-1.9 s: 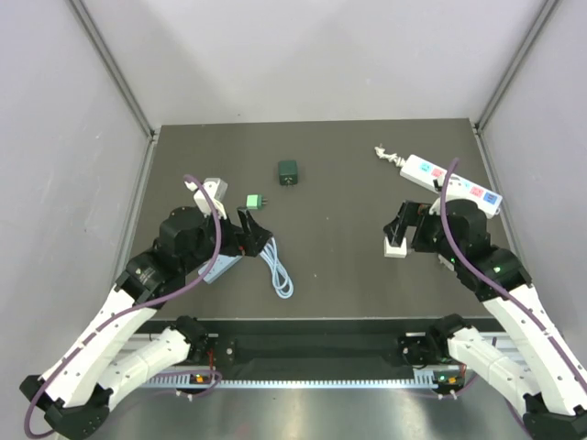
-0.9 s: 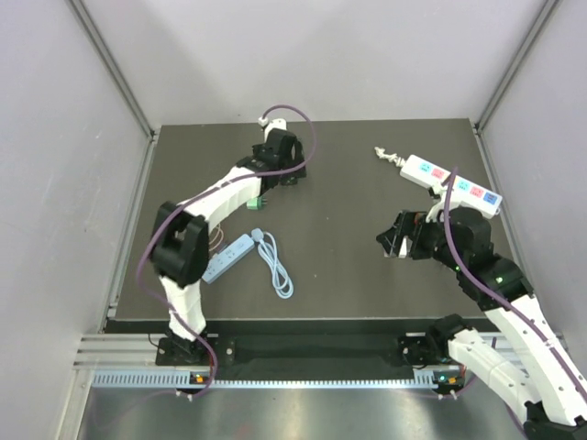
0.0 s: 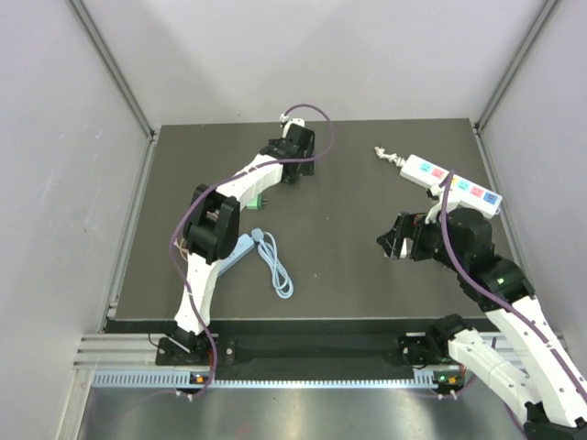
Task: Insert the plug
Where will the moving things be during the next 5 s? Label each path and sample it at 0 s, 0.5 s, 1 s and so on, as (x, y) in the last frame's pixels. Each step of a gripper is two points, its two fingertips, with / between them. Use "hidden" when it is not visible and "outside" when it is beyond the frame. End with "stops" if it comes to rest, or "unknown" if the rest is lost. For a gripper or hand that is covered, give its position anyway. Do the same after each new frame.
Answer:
dark green cube adapter: (288, 172) (288, 172) hidden (314, 192) (339, 210) (343, 198) (310, 184) (324, 204) (330, 213) (330, 217) (330, 219)
robot's left gripper: (278, 169)/(303, 169) (271, 167)/(294, 167) (275, 174)/(293, 175) (299, 188)/(319, 198) (332, 218)/(337, 229) (335, 195)/(348, 207) (286, 175)/(315, 186) (313, 205)/(336, 221) (317, 209)/(339, 227) (320, 215)/(341, 233) (319, 216)/(340, 235)
robot's right gripper: (379, 238)/(409, 234) (379, 237)/(409, 233) (377, 235)/(407, 234) (373, 188)/(400, 192) (366, 215)/(389, 217) (368, 177)/(391, 178) (356, 172)/(373, 160) (346, 178)/(361, 168) (330, 209)/(342, 196) (327, 224)/(334, 214) (327, 224)/(334, 214)

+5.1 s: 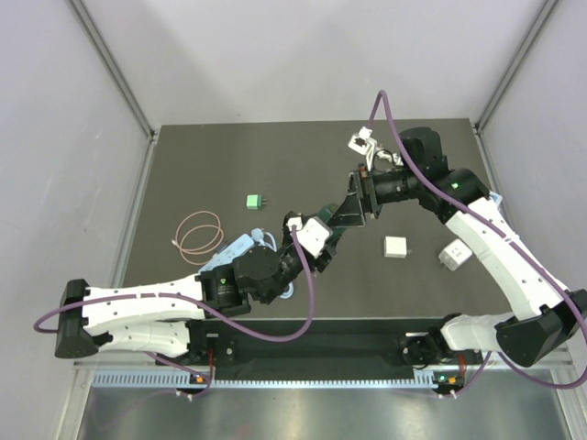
dark green cube adapter: (330, 219) (330, 220) (331, 220) (344, 239) (346, 254) (350, 254) (351, 254) (349, 241) (353, 210) (379, 168) (407, 162)
robot's left gripper: (319, 216)/(340, 235) (319, 220)/(340, 238) (316, 209)/(331, 224) (340, 241)/(342, 254) (346, 254)/(340, 266) (349, 253)/(344, 265) (351, 256)/(344, 267) (353, 242)/(346, 260) (320, 199)/(326, 215) (262, 202)/(291, 208) (260, 212)/(289, 220)
robot's right gripper: (326, 225)/(334, 214) (328, 221)/(338, 207) (347, 236)/(348, 198) (352, 250)/(347, 203) (354, 262)/(342, 215) (363, 275)/(348, 226) (355, 265)/(343, 238) (351, 252)/(342, 225) (353, 225)/(352, 199) (379, 172)/(391, 157) (415, 157)/(426, 145)

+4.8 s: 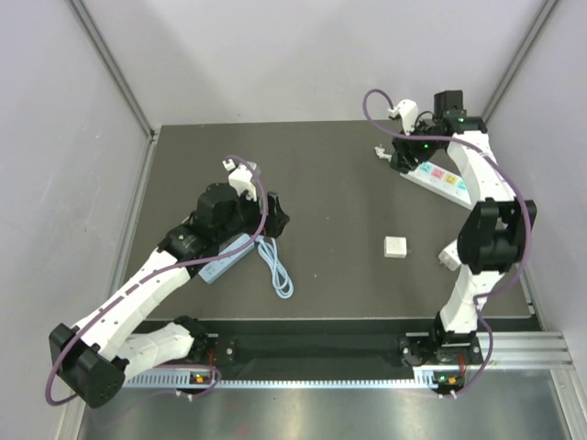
dark green cube adapter: (402, 161) (418, 162) (427, 162) (427, 161) (427, 161) (426, 163) (425, 163) (410, 168) (397, 172) stops
white power strip with coloured sockets: (450, 185) (450, 185) (450, 185) (450, 185) (450, 185) (450, 185) (450, 185) (434, 192) (421, 198) stops
robot's left gripper: (259, 210)/(288, 217) (257, 211)/(286, 219) (257, 211)/(286, 219) (257, 210)/(286, 218) (257, 210)/(286, 218) (256, 209)/(286, 217) (255, 208)/(285, 216) (256, 207)/(286, 215) (254, 206)/(284, 212) (252, 202)/(282, 202) (229, 209)/(244, 189)
robot's right gripper: (400, 164)/(411, 152) (422, 164)/(431, 152) (426, 165)/(434, 154) (426, 165)/(434, 154) (425, 166)/(433, 155) (425, 169)/(433, 158) (424, 168)/(433, 158) (401, 173)/(410, 164) (387, 181)/(406, 166) (371, 155)/(398, 151) (358, 196)/(383, 192)

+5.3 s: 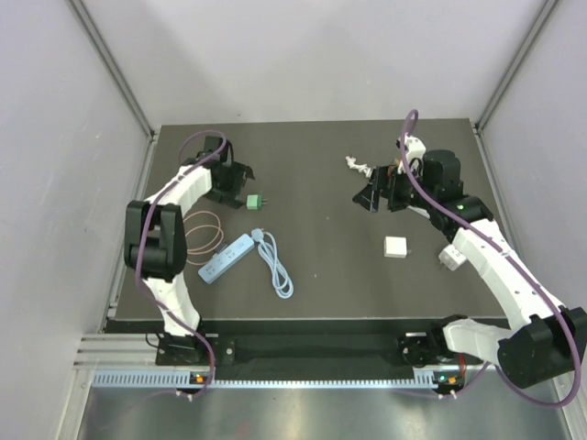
small light green plug: (255, 202) (255, 202) (256, 201) (282, 197) (314, 208) (331, 244) (333, 250) (335, 254) (339, 253) (386, 216) (424, 189)
robot's left gripper: (244, 203)/(252, 180) (253, 213)/(259, 195) (256, 211)/(260, 199) (268, 206)/(278, 197) (312, 225)/(323, 231) (325, 246)/(333, 258) (326, 253)/(333, 265) (325, 254)/(333, 267) (320, 248)/(332, 267) (310, 235)/(325, 260) (292, 236)/(309, 262)
robot's right gripper: (354, 199)/(379, 193) (354, 199)/(380, 193) (355, 201)/(381, 195) (352, 197)/(378, 194) (353, 198)/(370, 193) (344, 234)/(353, 230) (329, 247)/(338, 243) (326, 253)/(332, 250) (329, 253)/(333, 251) (386, 201)/(392, 198) (426, 185)/(431, 181)

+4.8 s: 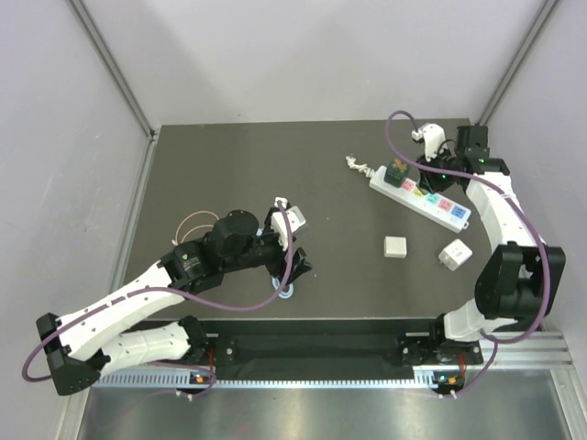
robot's left gripper: (296, 240)/(312, 266) (288, 230)/(306, 256) (288, 230)/(306, 256) (288, 230)/(306, 256) (288, 230)/(306, 256) (287, 230)/(306, 256) (287, 230)/(305, 256) (287, 229)/(306, 255) (286, 228)/(306, 255) (300, 225)/(320, 249) (347, 229)/(358, 251)
robot's right gripper: (421, 184)/(426, 180) (421, 184)/(425, 179) (418, 191)/(420, 186) (418, 188)/(420, 183) (418, 188)/(420, 183) (418, 189)/(420, 184) (417, 190)/(419, 185) (417, 190)/(419, 184) (414, 183)/(430, 158) (399, 172)/(433, 164) (415, 188)/(442, 194)

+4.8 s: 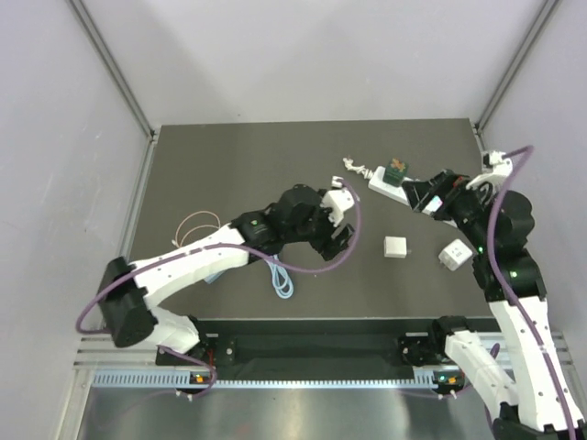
white square charger: (395, 247) hidden hidden (397, 250) (388, 220) (368, 184) (351, 175) (344, 175) (343, 174) (353, 180) hidden
robot's left gripper: (332, 223)/(348, 246) (376, 235)/(382, 253) (399, 236)/(403, 256) (397, 242)/(400, 259) (383, 225)/(397, 232) (359, 176)/(367, 162) (345, 179)/(350, 161) (343, 183)/(347, 166) (343, 181)/(346, 163) (346, 196)/(352, 169) (329, 199)/(345, 178)
robot's right gripper: (405, 182)/(434, 185) (451, 183)/(478, 188) (459, 189)/(488, 194) (460, 188)/(490, 193) (425, 181)/(458, 188) (400, 188)/(428, 182) (351, 197)/(380, 185) (337, 183)/(365, 174) (337, 177)/(346, 174) (340, 182)/(351, 179) (380, 207)/(391, 206)

